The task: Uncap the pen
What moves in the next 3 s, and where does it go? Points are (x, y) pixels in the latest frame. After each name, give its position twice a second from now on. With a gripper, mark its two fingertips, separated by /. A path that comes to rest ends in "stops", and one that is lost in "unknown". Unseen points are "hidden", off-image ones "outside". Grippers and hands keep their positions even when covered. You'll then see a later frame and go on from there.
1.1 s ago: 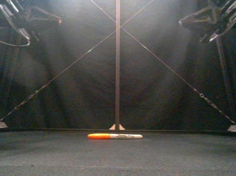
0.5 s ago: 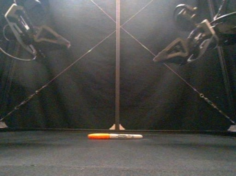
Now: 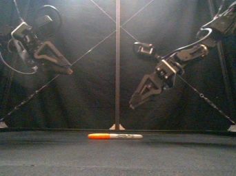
marker with orange cap: (115, 136) (115, 136) (115, 132) (111, 120) (109, 117) (109, 114) (109, 115)
robot's left gripper: (67, 69)/(62, 58) (68, 77)/(64, 68) (77, 90)/(75, 82) (84, 96)/(81, 90) (83, 104)/(80, 100) (87, 106)/(86, 105) (80, 105)/(78, 104)
robot's right gripper: (134, 104)/(134, 107) (133, 126)/(135, 126) (134, 122)/(134, 122) (131, 110)/(131, 111) (129, 105)/(129, 107) (128, 104)/(128, 106) (132, 103)/(132, 105)

